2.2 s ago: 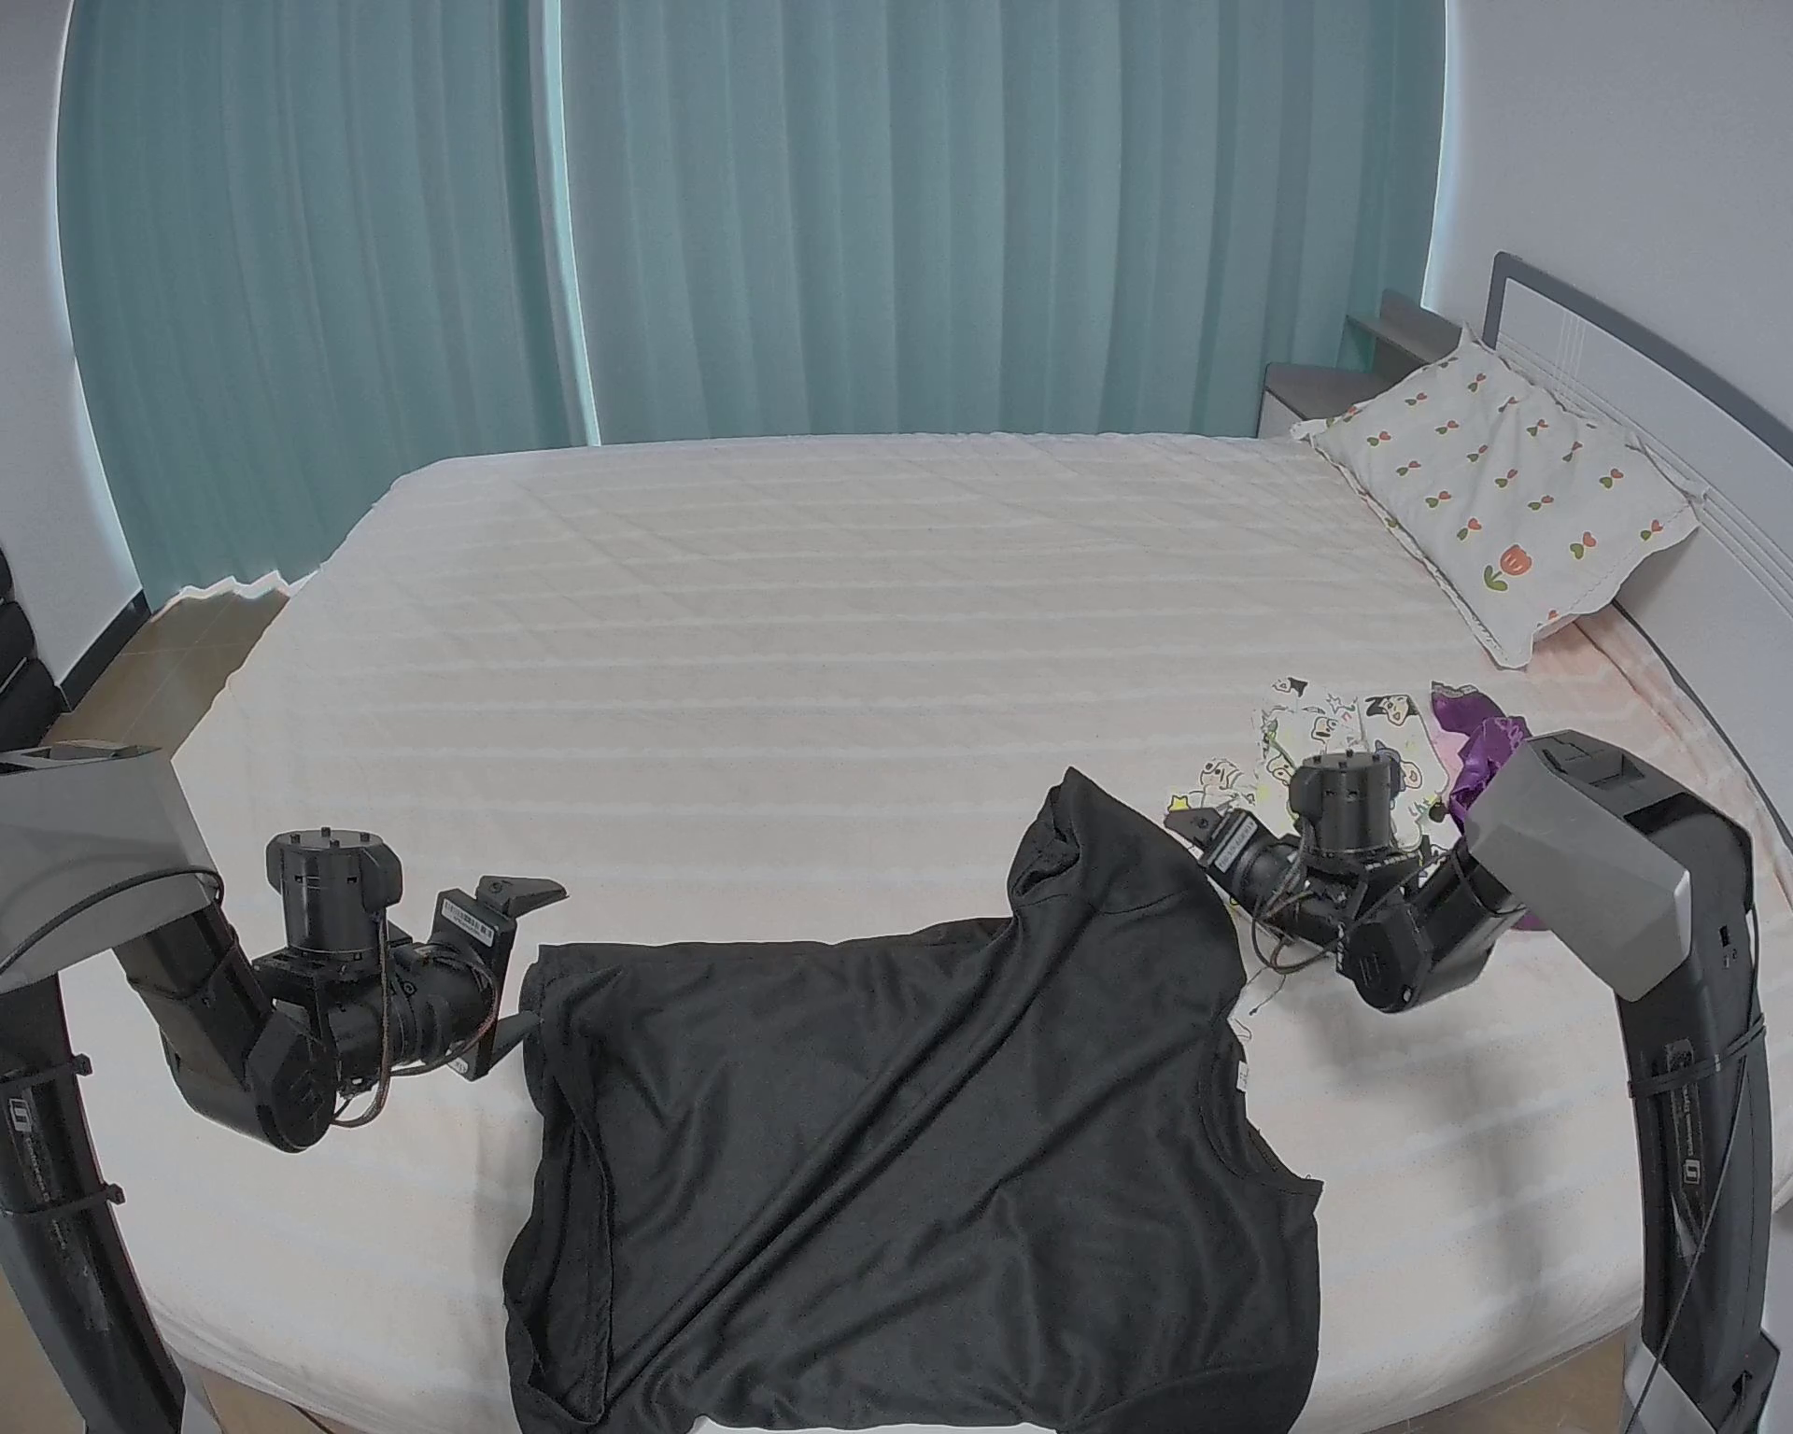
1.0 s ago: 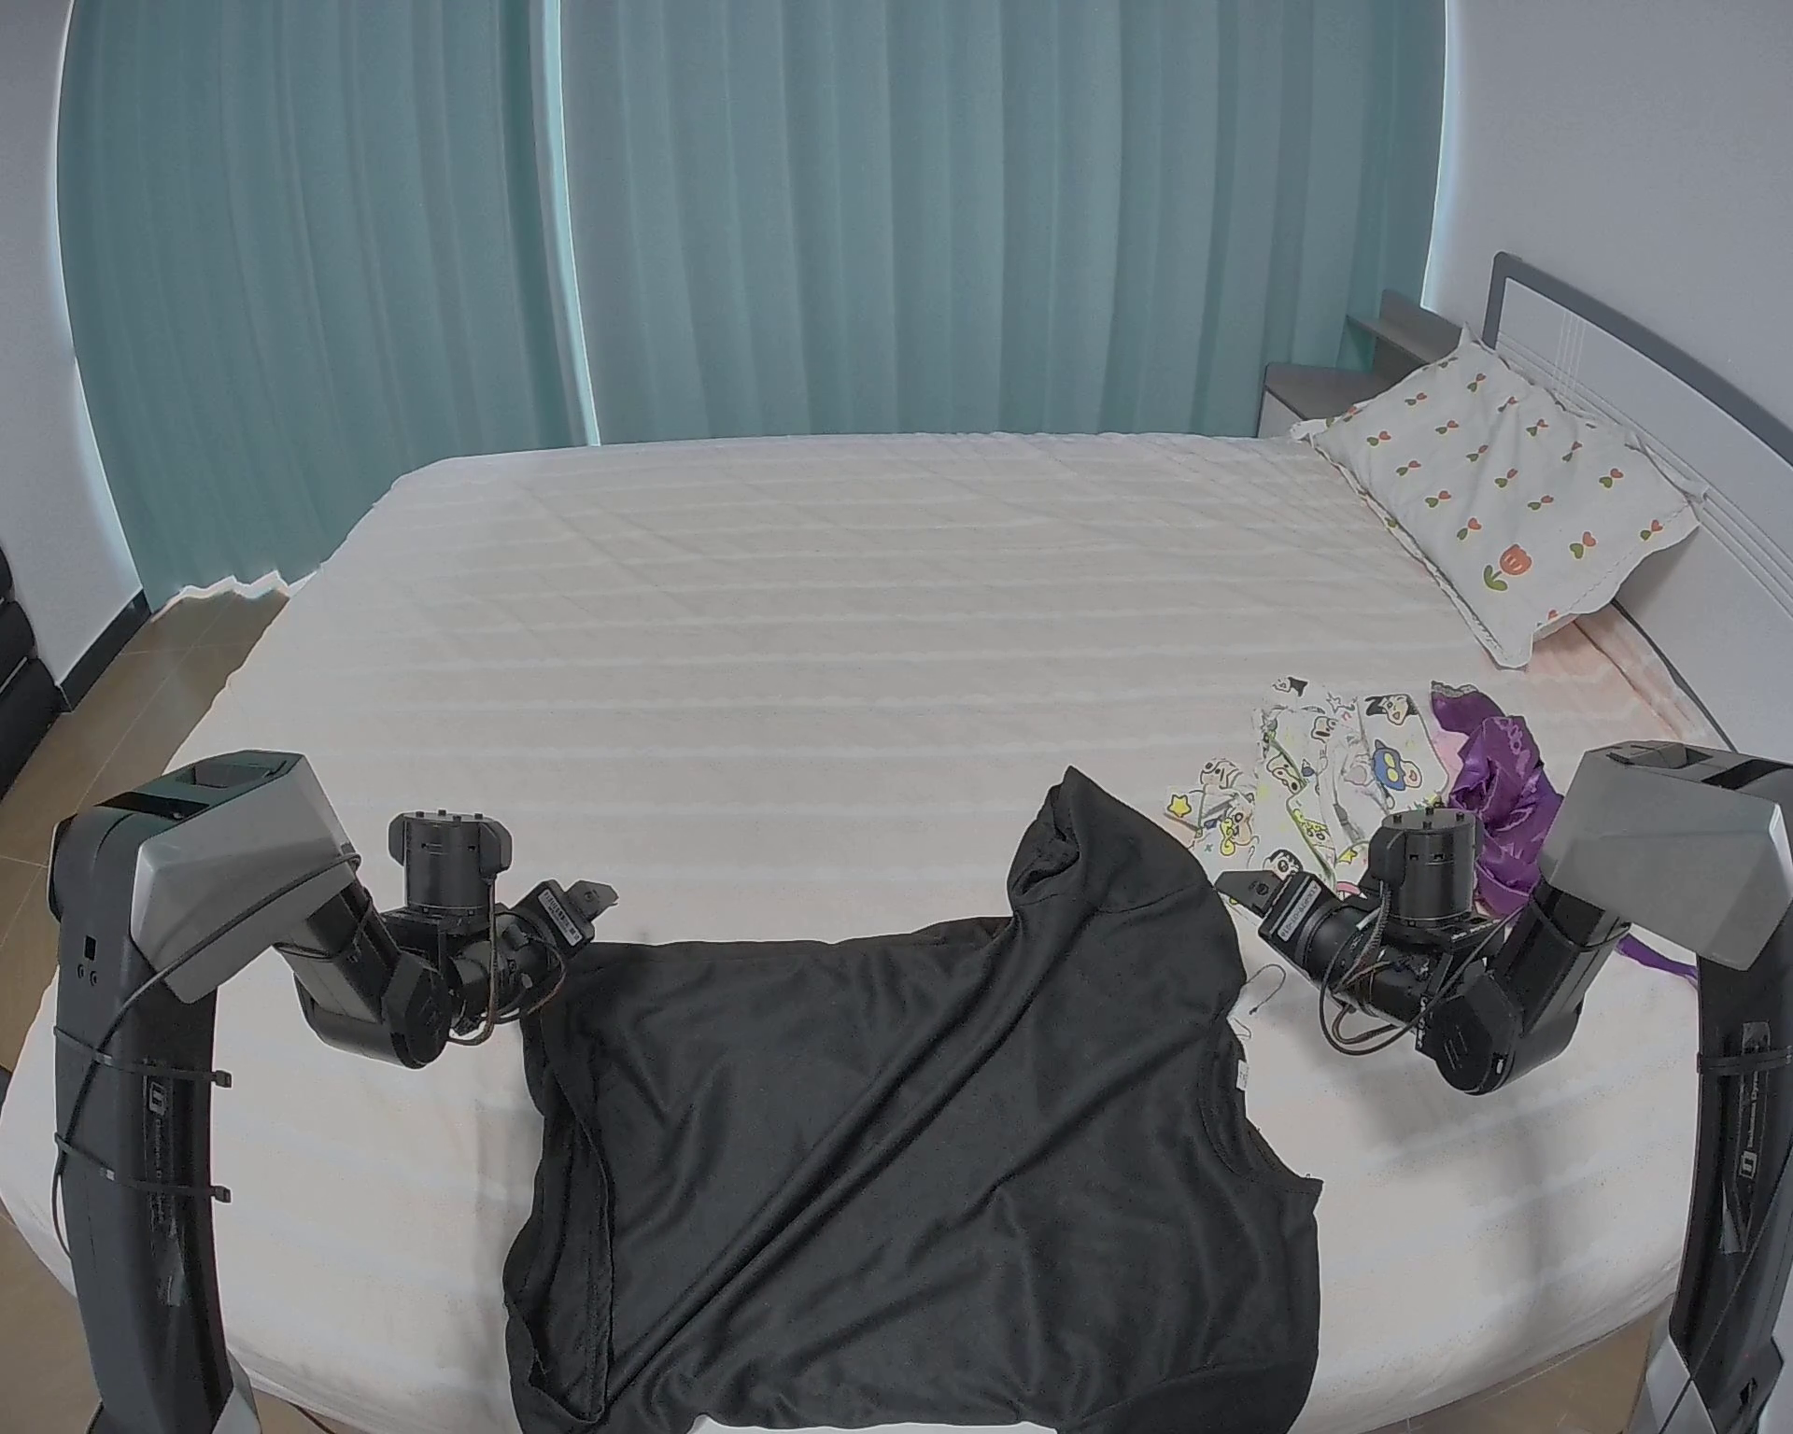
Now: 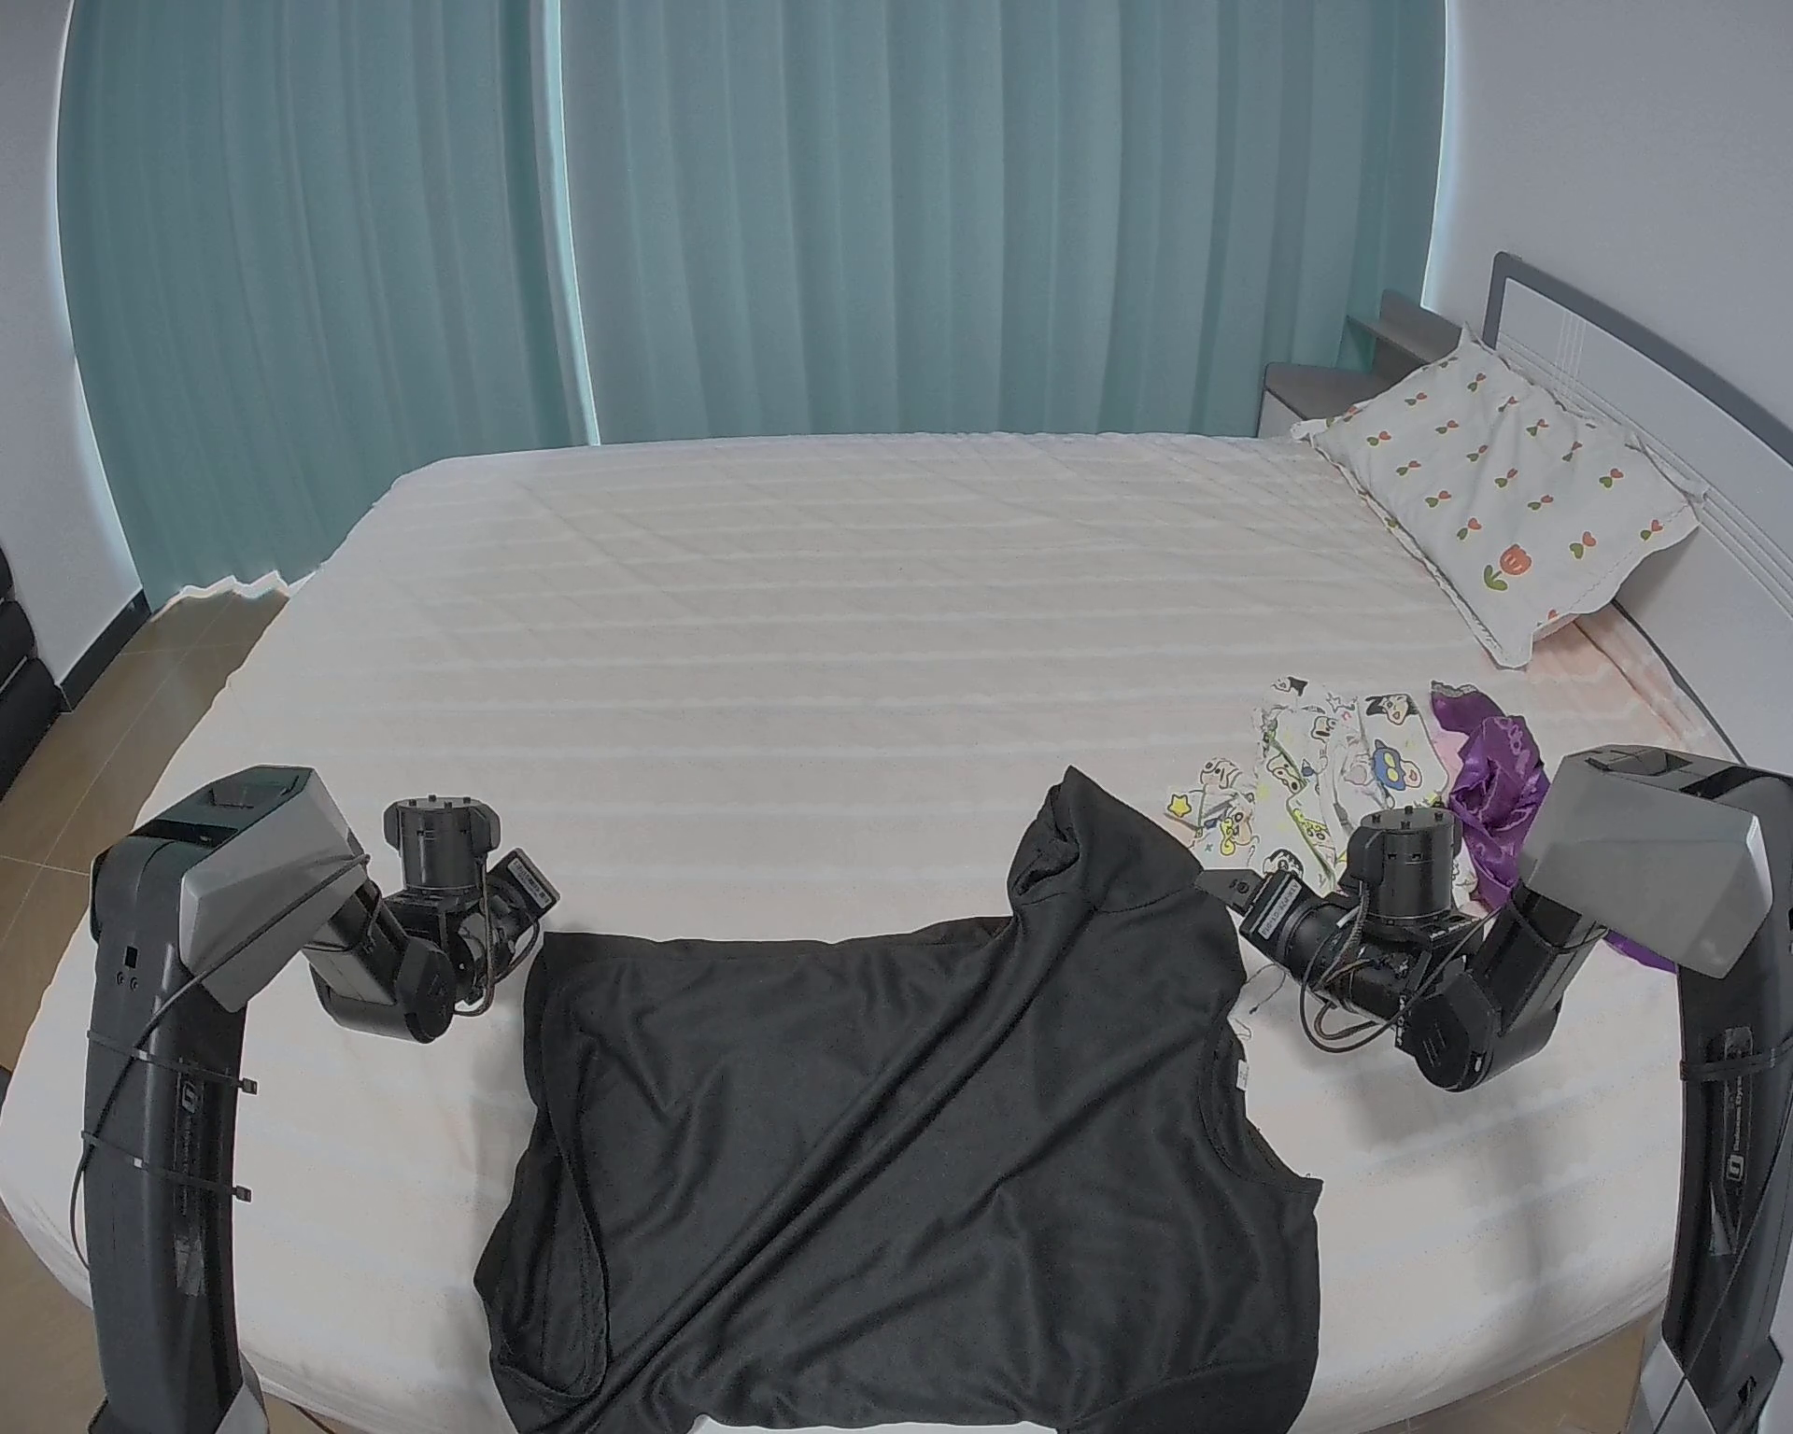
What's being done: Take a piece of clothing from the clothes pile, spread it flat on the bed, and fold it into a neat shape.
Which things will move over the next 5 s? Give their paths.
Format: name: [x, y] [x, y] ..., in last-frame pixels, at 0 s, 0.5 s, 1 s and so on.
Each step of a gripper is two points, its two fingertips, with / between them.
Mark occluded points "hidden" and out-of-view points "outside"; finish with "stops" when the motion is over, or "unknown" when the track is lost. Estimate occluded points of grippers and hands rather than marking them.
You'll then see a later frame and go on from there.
black T-shirt: [924, 1171] [924, 1171] [924, 1171] [923, 1168] [910, 1149] [888, 1118] [888, 1122] [890, 1123] [893, 1123] [894, 1123] [897, 1093]
robot's left gripper: [518, 896]/[523, 892] [502, 893]/[529, 864] [517, 943]/[589, 878] [542, 960]/[597, 923] [515, 857]/[519, 853] [475, 813]/[479, 809] [439, 853]/[501, 779] [435, 856]/[497, 783] [434, 858]/[495, 784] [428, 864]/[490, 790] [442, 952]/[515, 876]
robot's right gripper: [1207, 878]/[1280, 942] [1204, 877]/[1277, 941] [1201, 881]/[1274, 945] [1177, 880]/[1252, 942] [1179, 884]/[1254, 946] [1193, 931]/[1272, 986] [1173, 1002]/[1259, 1041] [1231, 1021]/[1235, 1023] [1264, 1013]/[1269, 1016] [1245, 986]/[1327, 1029] [1303, 1015]/[1380, 1070]

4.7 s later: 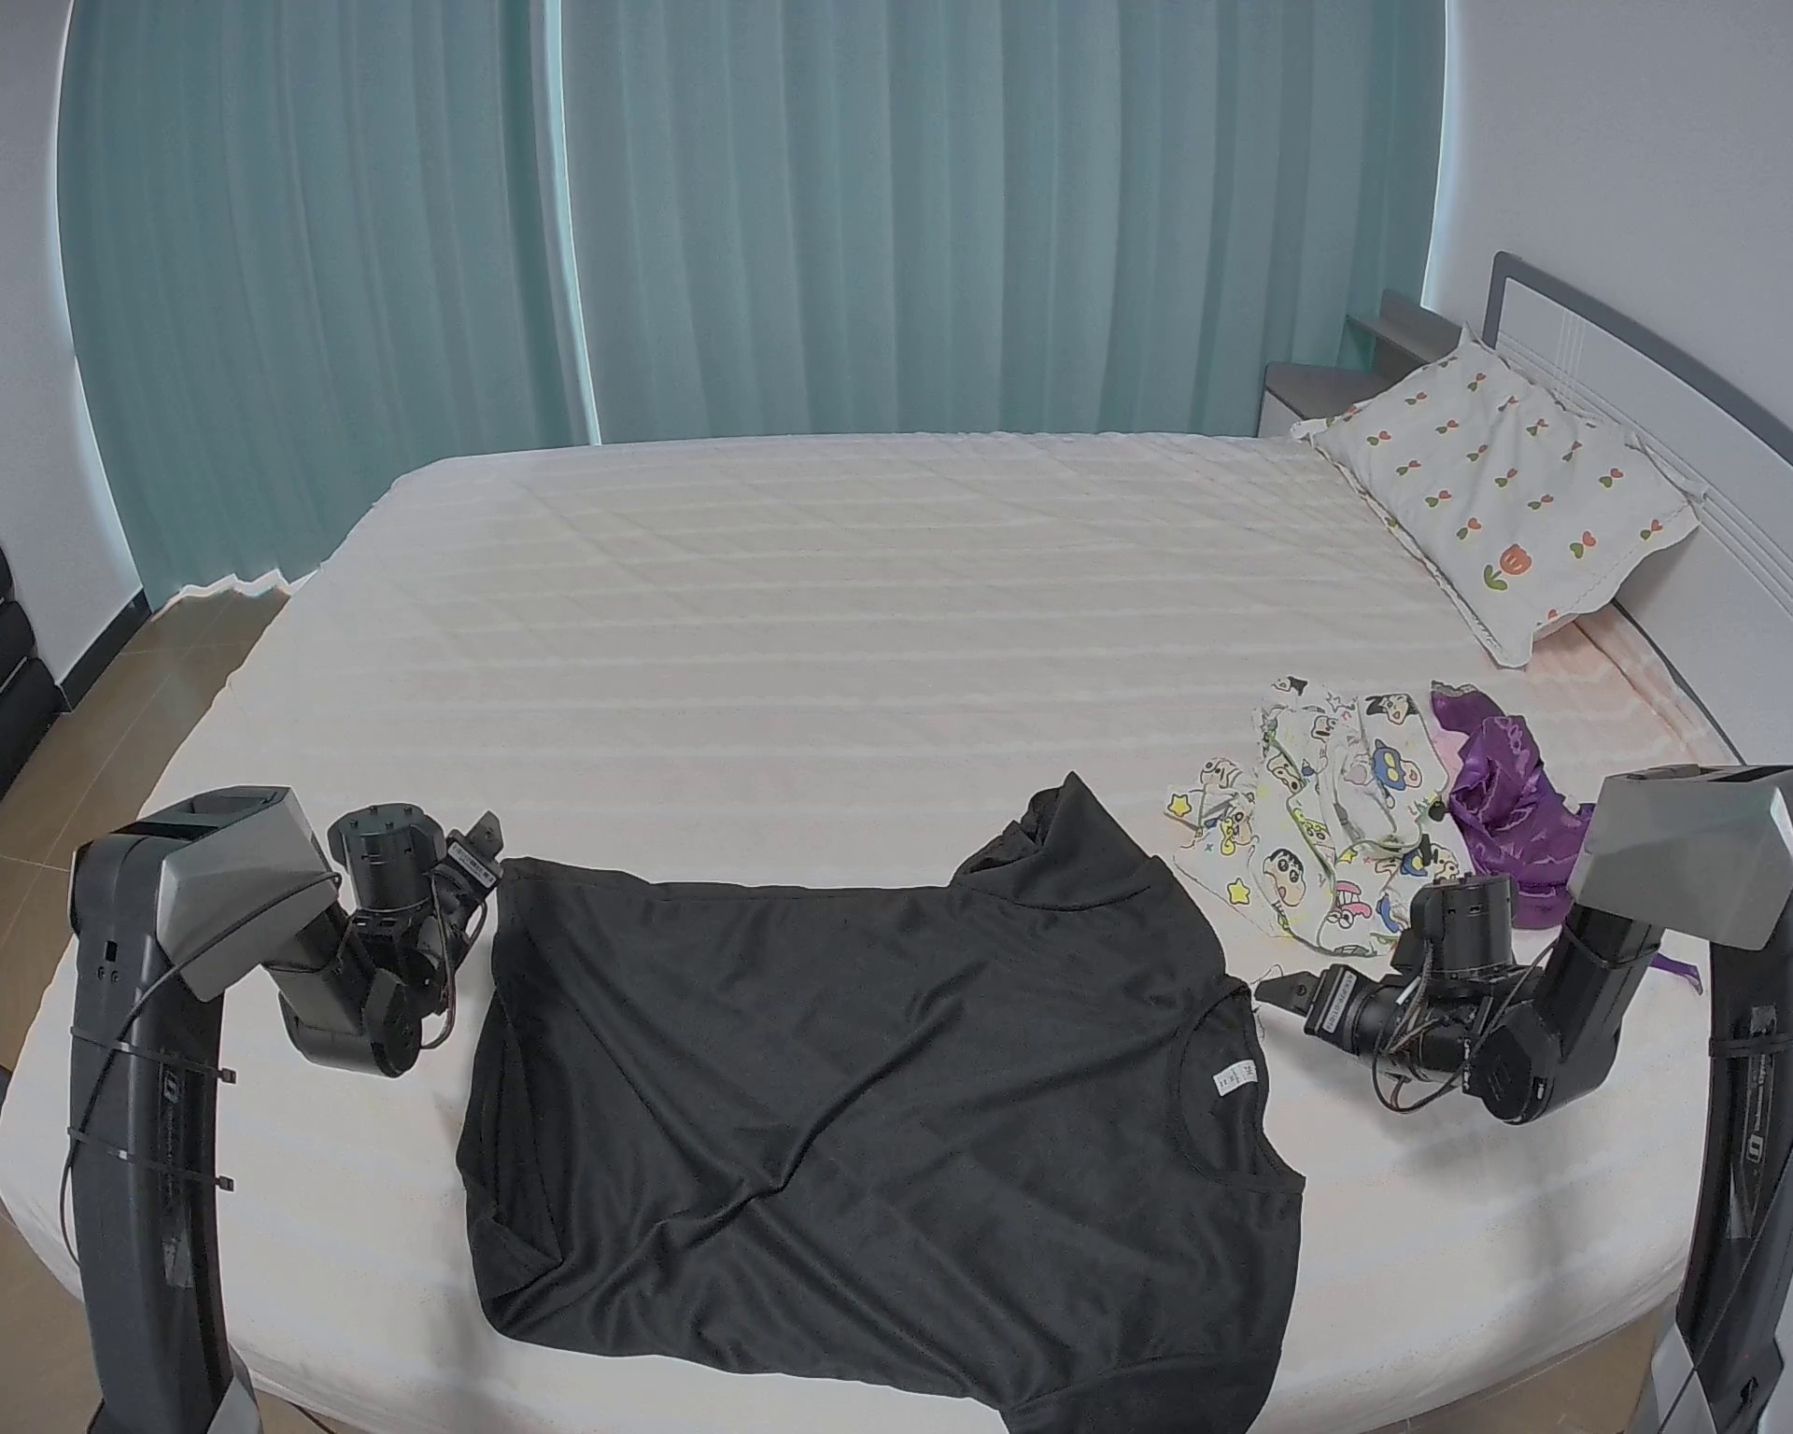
black T-shirt: [894, 1123] [899, 1073] [905, 1032] [905, 1008] [895, 1013] stops
robot's left gripper: [427, 898]/[492, 823] [453, 1020]/[531, 943] [475, 1110]/[561, 1038] [477, 1116]/[539, 1083] [431, 1179]/[437, 1177] [358, 1213]/[447, 1188] [347, 1196]/[453, 1157] [400, 1182]/[494, 1125] [447, 1165]/[453, 1162] [438, 1172]/[443, 1169] [434, 1223]/[440, 1220]
robot's right gripper: [1262, 988]/[1344, 1033] [1314, 1017]/[1386, 1078] [1314, 1054]/[1379, 1115] [1309, 1074]/[1374, 1134] [1312, 1079]/[1378, 1138] [1313, 1083]/[1379, 1142] [1311, 1086]/[1377, 1145] [1271, 1105]/[1342, 1158] [1182, 1131]/[1267, 1163] [1240, 1170]/[1245, 1171] [1299, 1180]/[1304, 1181]

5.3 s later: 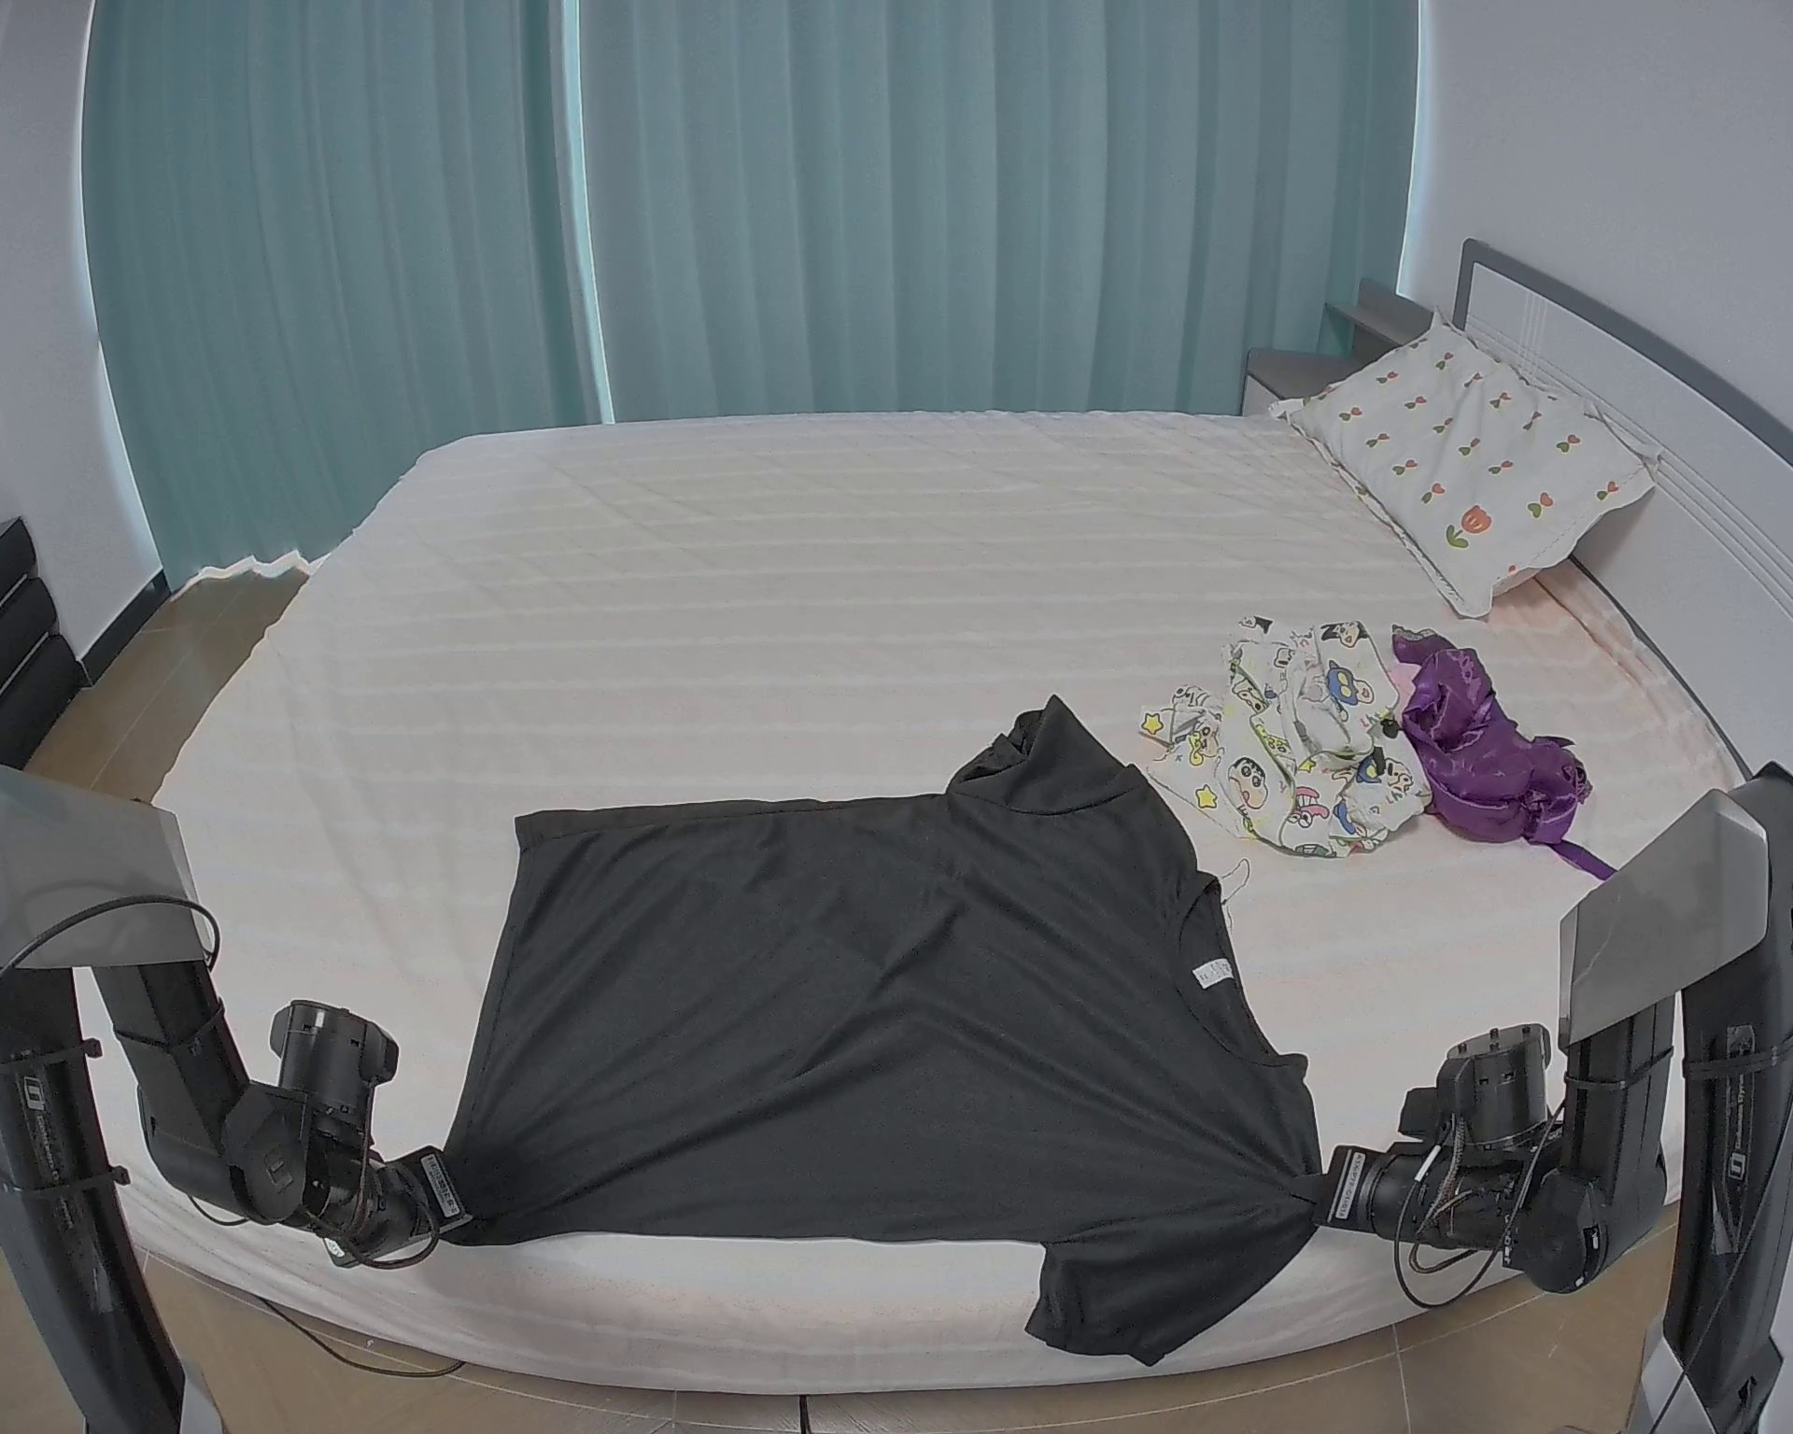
black T-shirt: [896, 1028] [896, 1030] [896, 1033] [895, 1090] [896, 1122] [948, 1128] [954, 1165] [950, 1179] stops
robot's left gripper: [432, 1223]/[437, 1221] [381, 1230]/[484, 1188] [390, 1170]/[483, 1111] [390, 1144]/[476, 1075] [391, 1122]/[468, 1038] [393, 1115]/[467, 1030] [402, 1110]/[473, 1020] [418, 1109]/[492, 1020] [448, 994]/[520, 906] [503, 968]/[581, 898] [537, 918]/[542, 914]
robot's right gripper: [1302, 1184]/[1306, 1185] [1276, 1174]/[1330, 1184] [1287, 1099]/[1365, 1136] stops

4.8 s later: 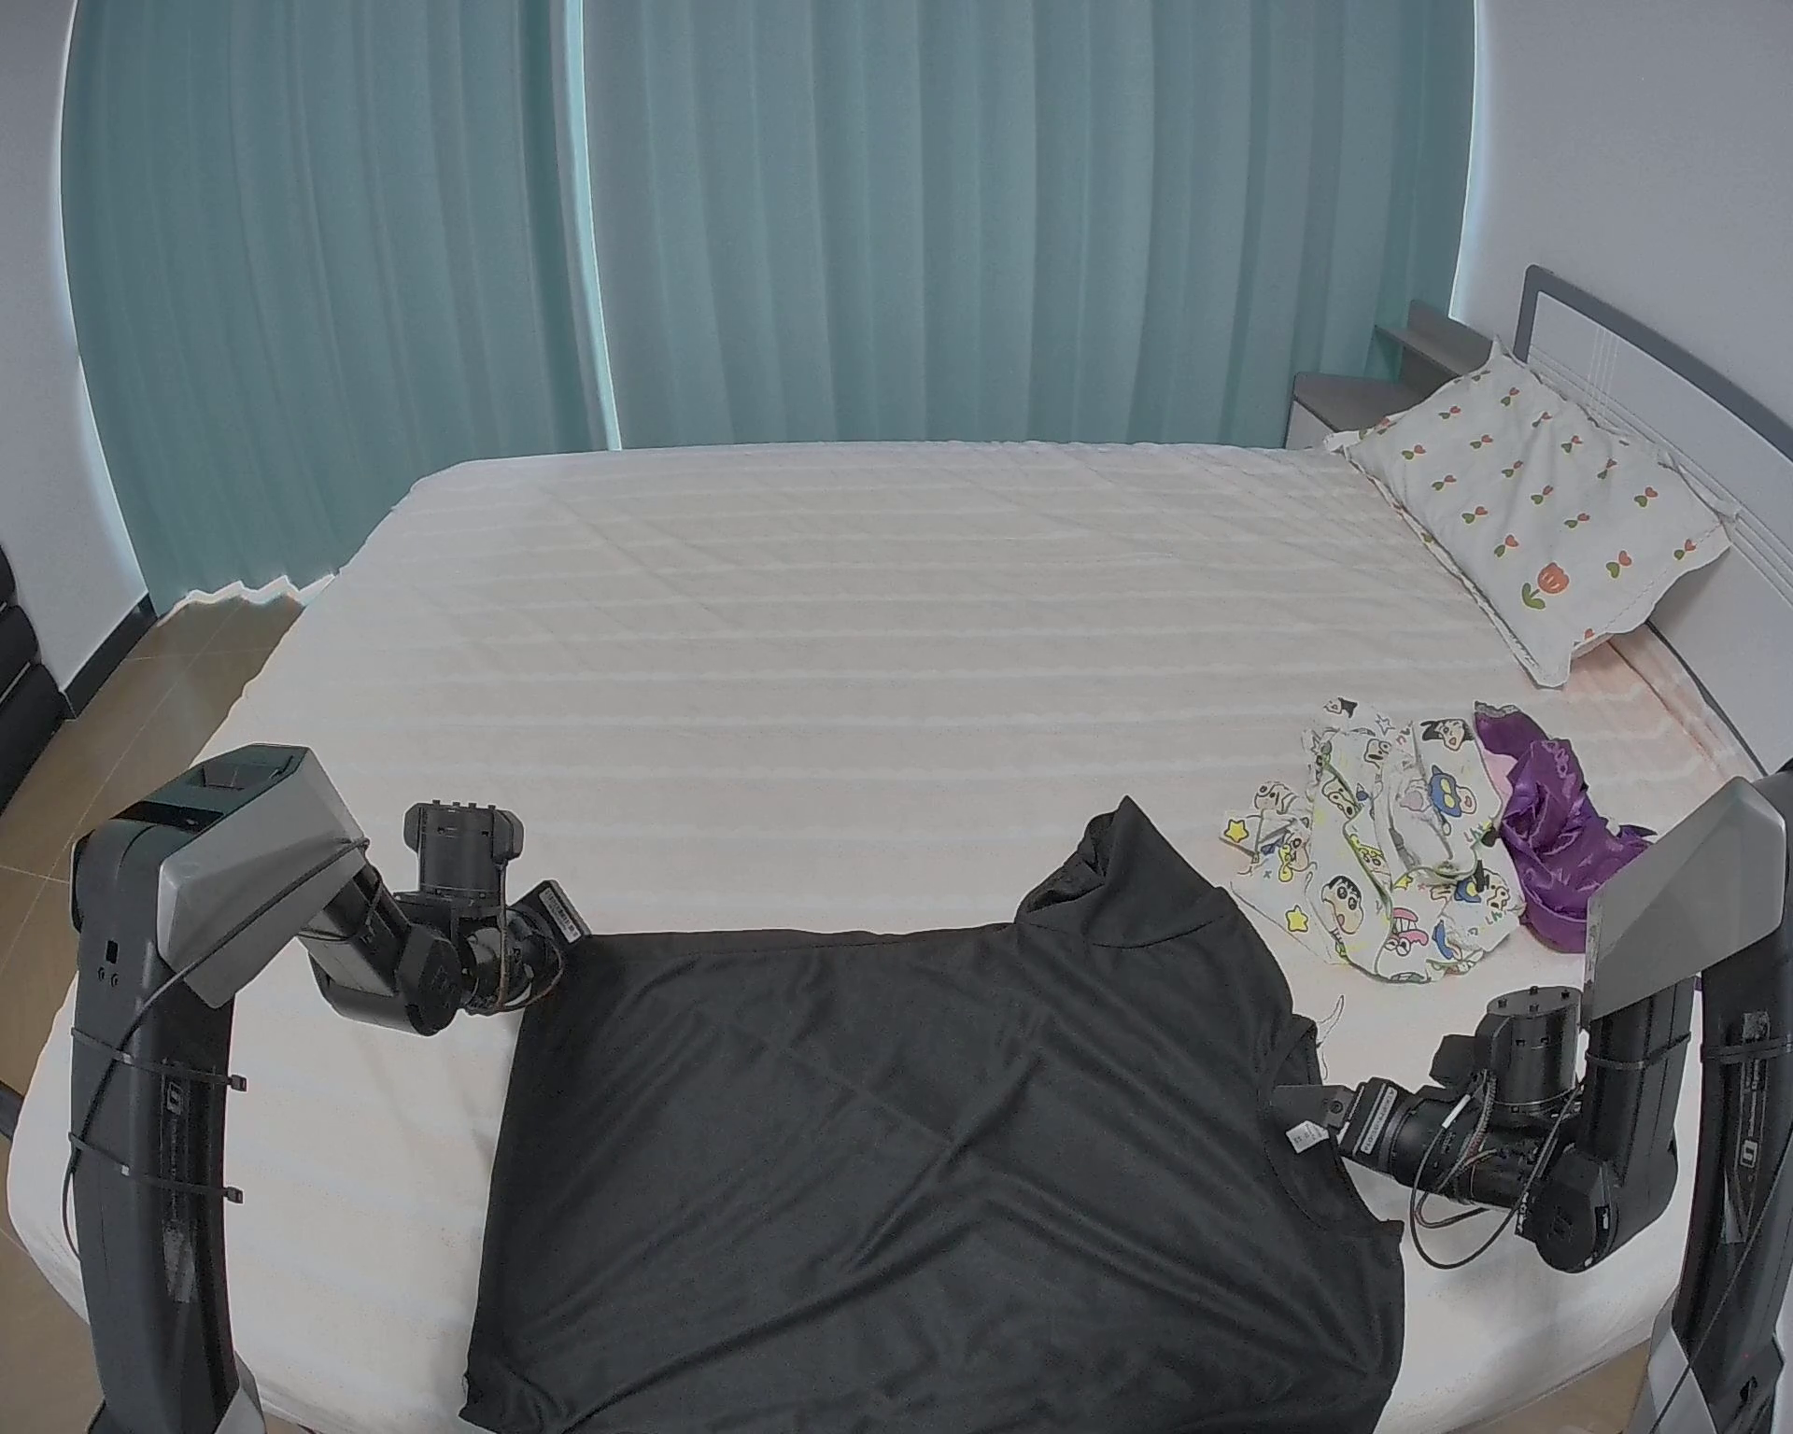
black T-shirt: [947, 1187] [936, 1174] [936, 1176] [936, 1171] [941, 1081] [944, 1025] [944, 1016] stops
robot's left gripper: [545, 946]/[568, 929] [511, 879]/[515, 875] [482, 900]/[522, 864] [464, 1009]/[535, 933] [446, 1122]/[520, 1042] [455, 1192]/[538, 1119] [466, 1187]/[557, 1124] [504, 1180]/[548, 1155] [504, 1201]/[509, 1198] stops

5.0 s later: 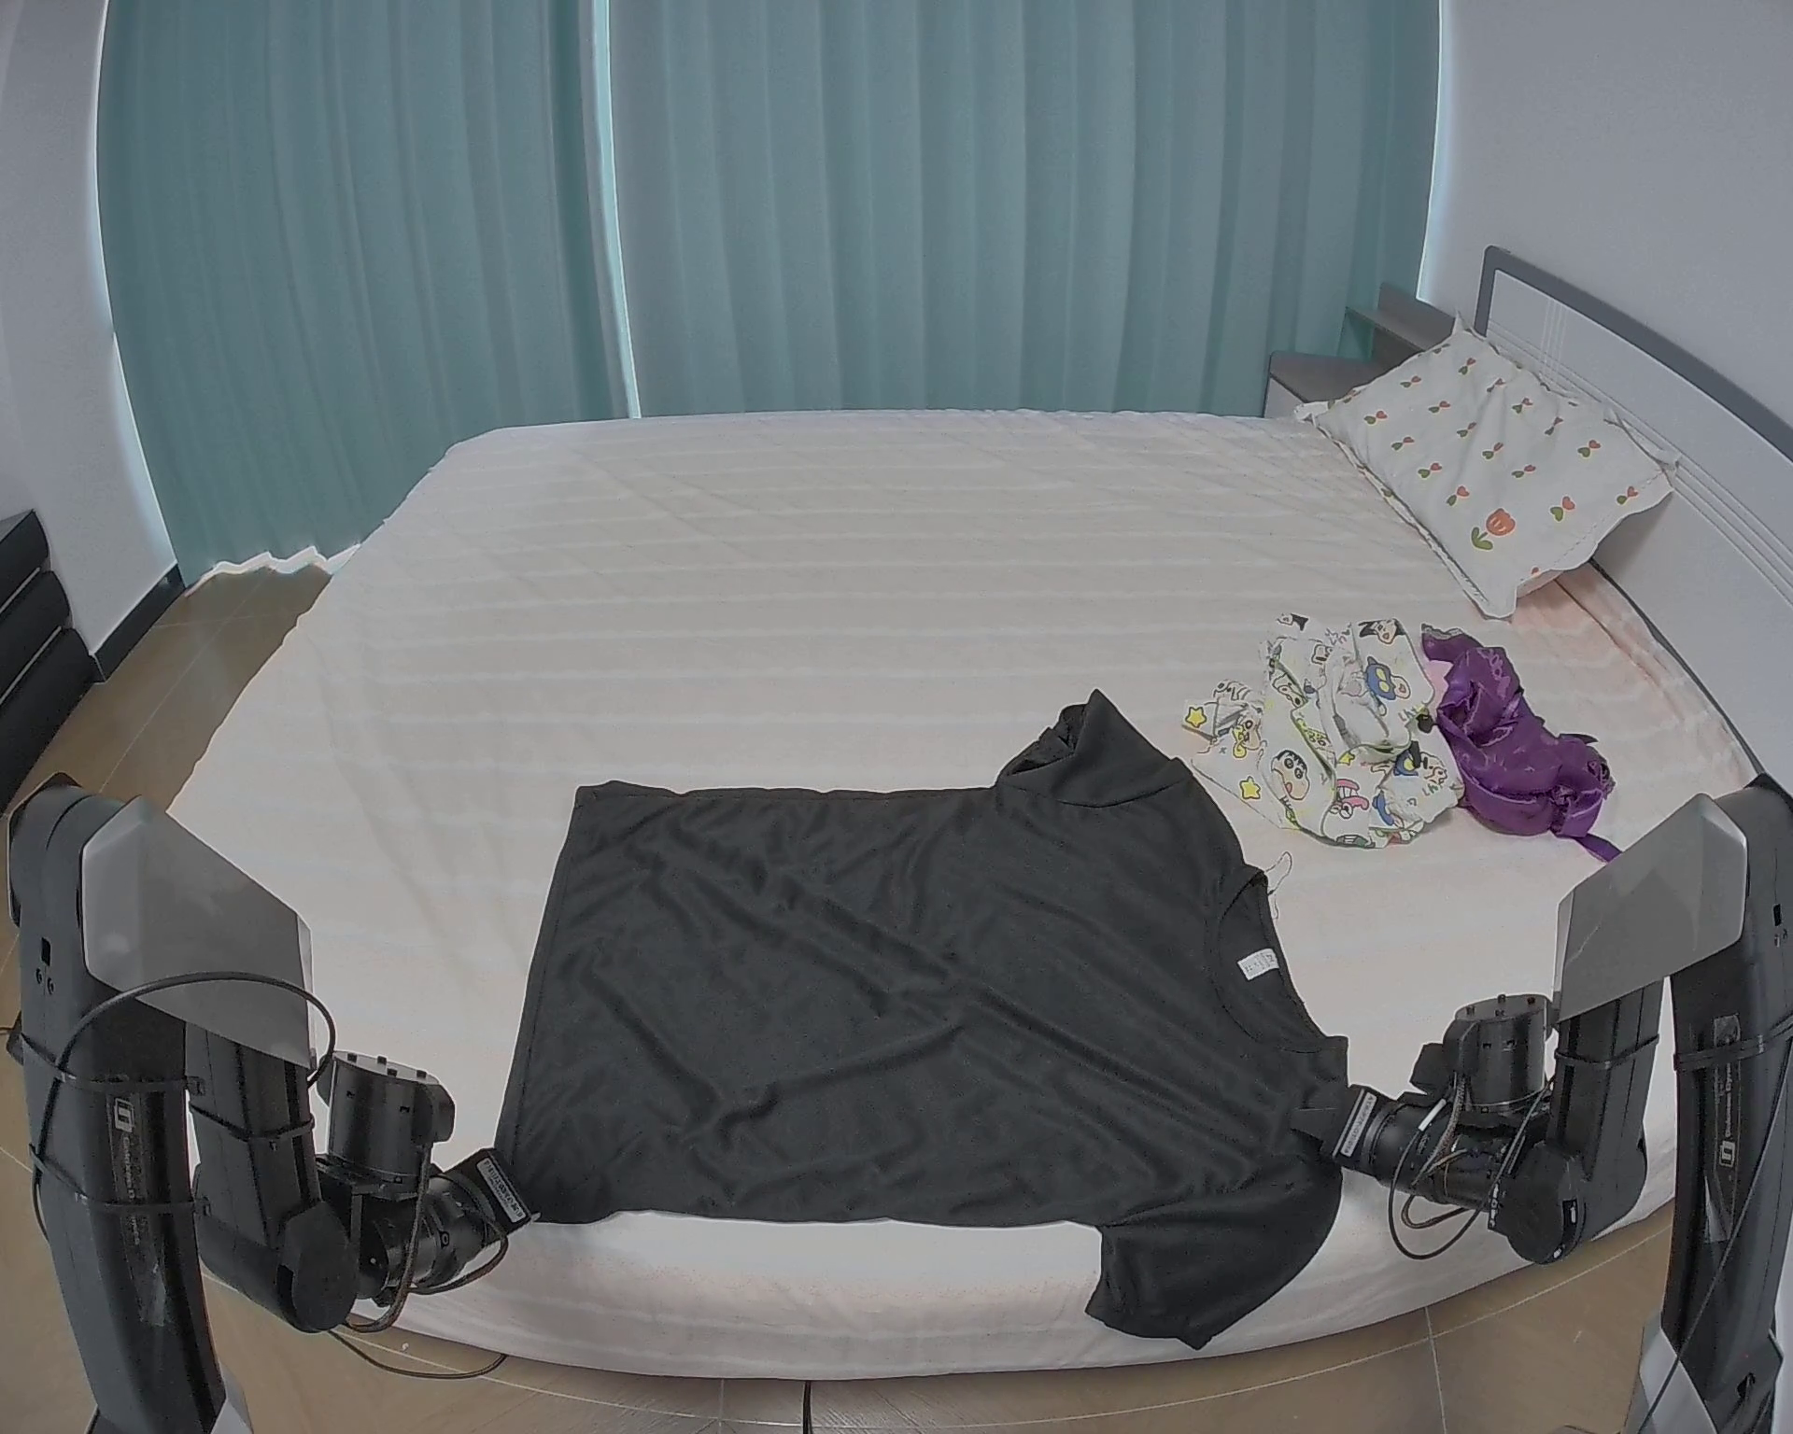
robot's right gripper: [1300, 1115]/[1326, 1127] [1297, 1024]/[1301, 1026] [1256, 973]/[1326, 1010] [1310, 1040]/[1375, 1091] [1249, 1103]/[1327, 1135] [1276, 1047]/[1280, 1049] [1252, 1010]/[1323, 1036] [1287, 1112]/[1362, 1142] [1248, 1155]/[1327, 1178] [1227, 1143]/[1308, 1163] [1282, 1170]/[1287, 1171]

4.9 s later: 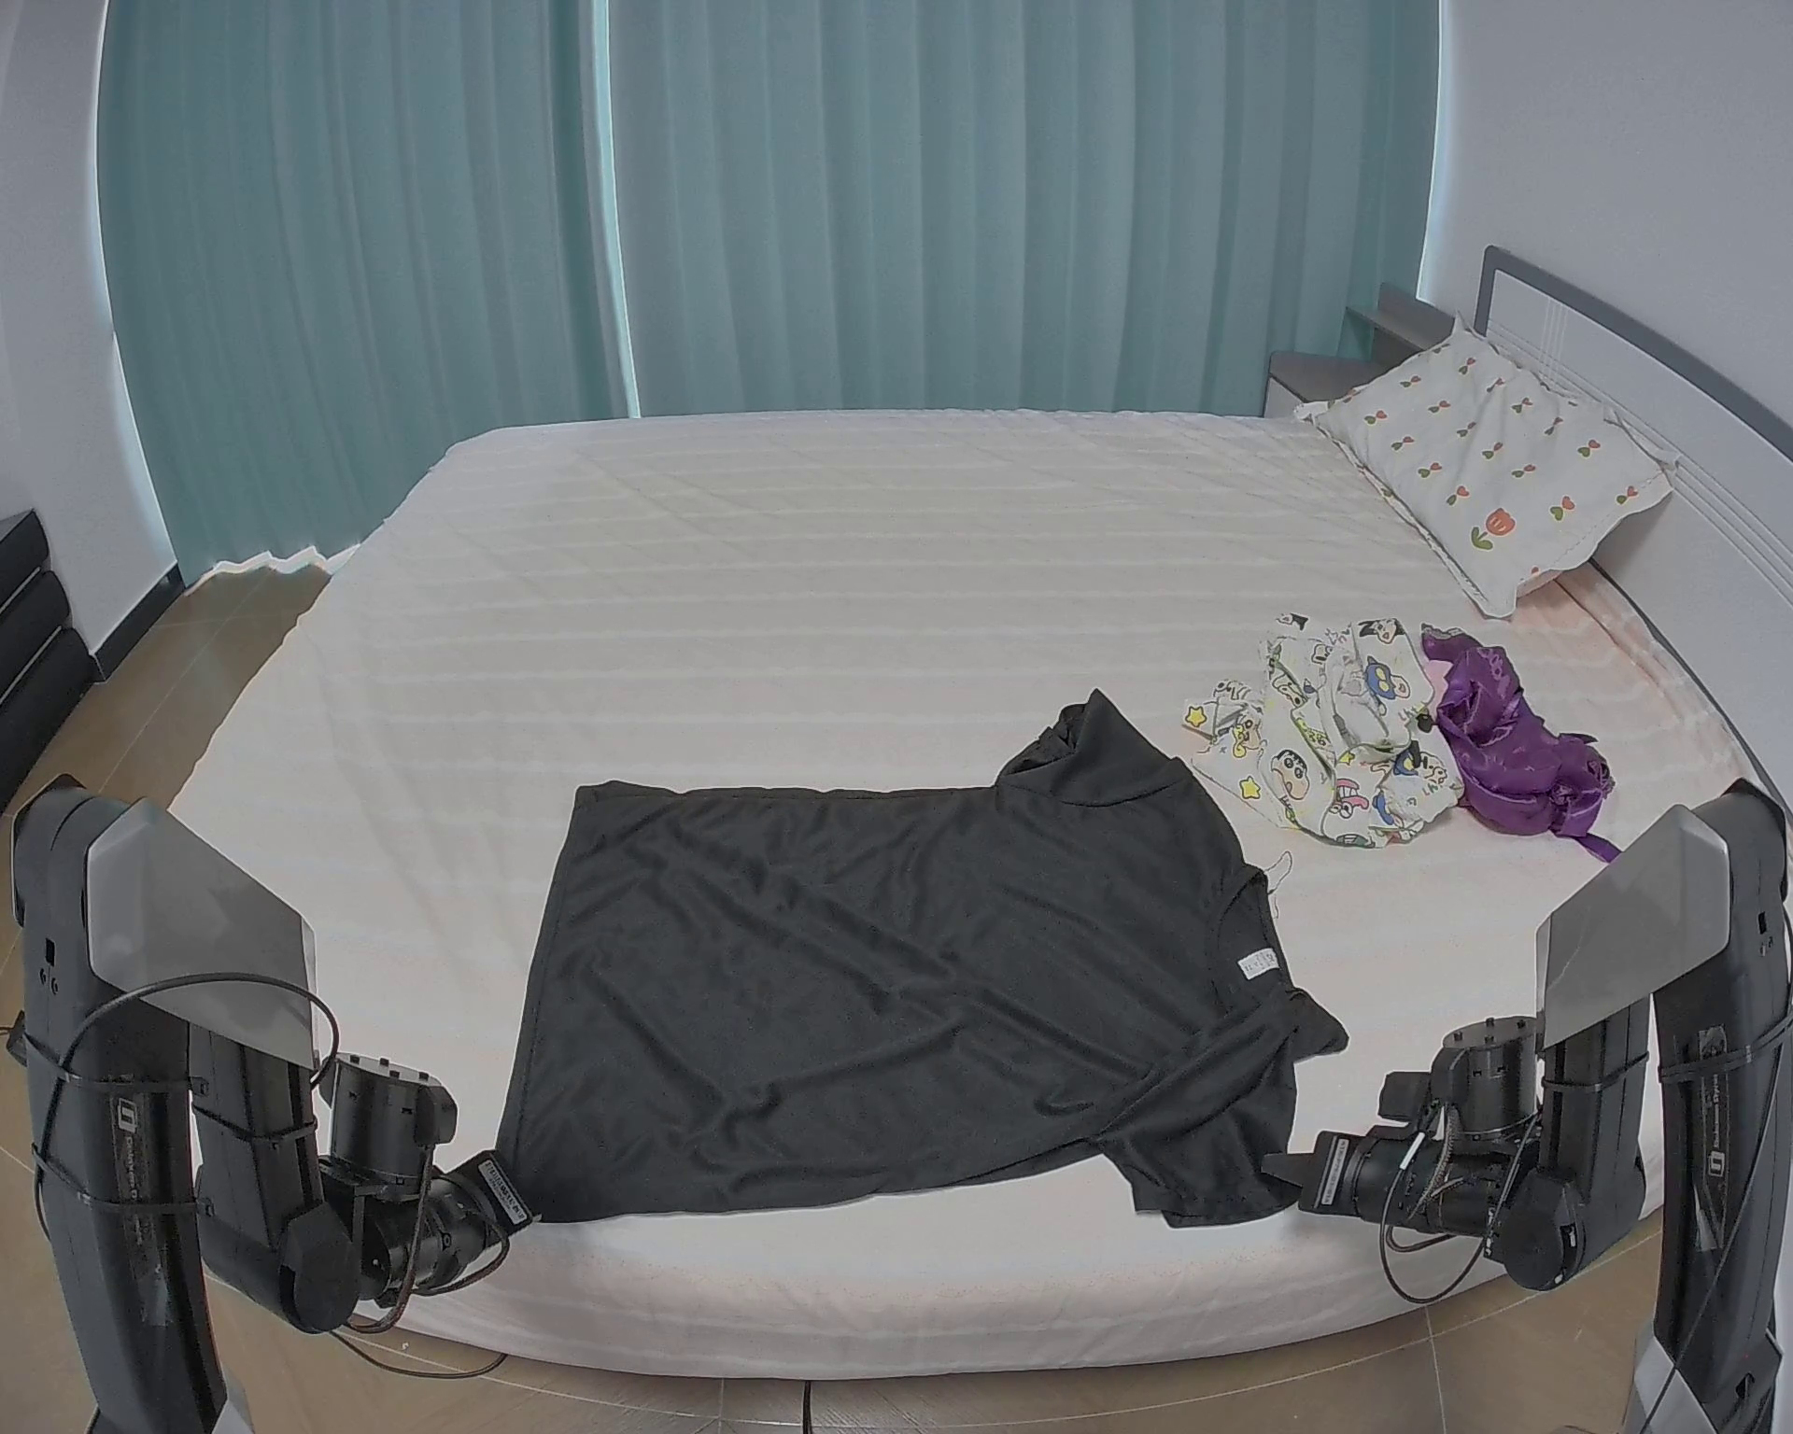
black T-shirt: [924, 986] [934, 995] [945, 1025] [945, 1054] [937, 1067] [929, 1070] [931, 1034] [933, 1007] [935, 998] stops
robot's left gripper: [505, 1205]/[510, 1202] [503, 1206]/[509, 1203] [469, 1216]/[475, 1214] [458, 1277]/[465, 1276] [460, 1328]/[467, 1328] [465, 1314]/[472, 1314] [471, 1178]/[477, 1176] [453, 1093]/[458, 1090] [452, 1088]/[458, 1085] [473, 1051]/[479, 1048] [508, 1028]/[514, 1025]
robot's right gripper: [1269, 1160]/[1278, 1162] [1347, 1194]/[1351, 1194] [1403, 1260]/[1408, 1261] [1425, 1289]/[1431, 1290] [1430, 1285]/[1436, 1285] [1432, 1259]/[1437, 1260] [1434, 1115]/[1440, 1116] [1419, 1025]/[1424, 1027] [1415, 996]/[1420, 998] [1387, 973]/[1392, 975] [1367, 959]/[1372, 961]

